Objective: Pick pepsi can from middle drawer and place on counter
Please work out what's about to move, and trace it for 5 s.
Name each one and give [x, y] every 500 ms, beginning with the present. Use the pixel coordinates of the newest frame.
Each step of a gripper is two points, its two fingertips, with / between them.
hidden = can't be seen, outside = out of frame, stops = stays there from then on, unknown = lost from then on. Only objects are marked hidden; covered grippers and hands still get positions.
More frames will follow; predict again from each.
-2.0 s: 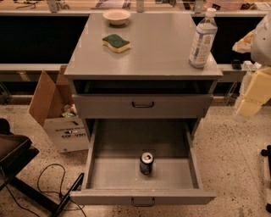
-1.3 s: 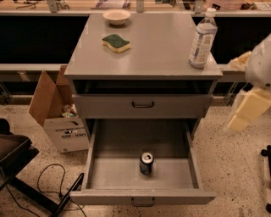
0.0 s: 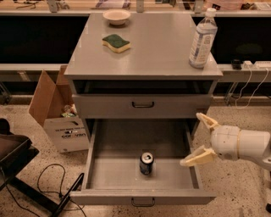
dark blue pepsi can: [147, 164] [147, 164] [147, 164] [147, 164] [147, 164] [146, 164] [144, 164] [143, 164] [146, 153] [148, 132] [147, 103]
robot gripper: [181, 163]/[197, 114] [172, 169]/[188, 121] [163, 172]/[179, 128] [154, 174]/[170, 134] [144, 176]/[160, 141] [140, 175]/[153, 145] [137, 169]/[143, 151] [137, 168]/[142, 153] [139, 157]/[145, 141] [139, 134]/[147, 120] [137, 102]/[147, 90]

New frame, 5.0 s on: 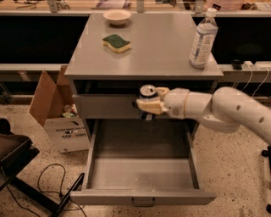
dark blue pepsi can: [147, 103] [151, 83] [151, 85] [153, 42] [153, 8] [149, 0] [146, 0] [137, 4] [111, 15] [86, 30] [88, 31]
robot gripper: [137, 102]/[147, 90] [139, 82]/[149, 70] [140, 84]/[150, 72] [140, 37]/[152, 28] outside outside outside outside [102, 6]/[116, 3] [76, 22]/[92, 19] [79, 23]/[95, 20]

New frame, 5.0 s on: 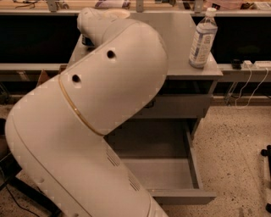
dark blue pepsi can: [88, 31] [90, 28] hidden hidden [147, 11] [150, 18] [154, 26] stops
robot gripper: [79, 23]/[95, 20] [90, 13]/[107, 11] [111, 3]/[128, 3] [126, 1]/[144, 1] [137, 4]/[155, 4] [141, 12]/[159, 12] [146, 20]/[163, 21] [145, 19]/[164, 20] [145, 19]/[164, 20] [140, 20]/[169, 24] [134, 21]/[176, 28]

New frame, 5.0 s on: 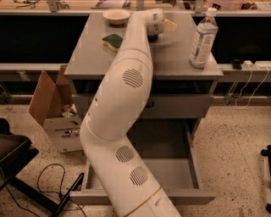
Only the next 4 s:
robot gripper: [134, 21]/[176, 28] [139, 17]/[180, 26] [141, 7]/[184, 14] [140, 1]/[185, 4] outside outside outside outside outside

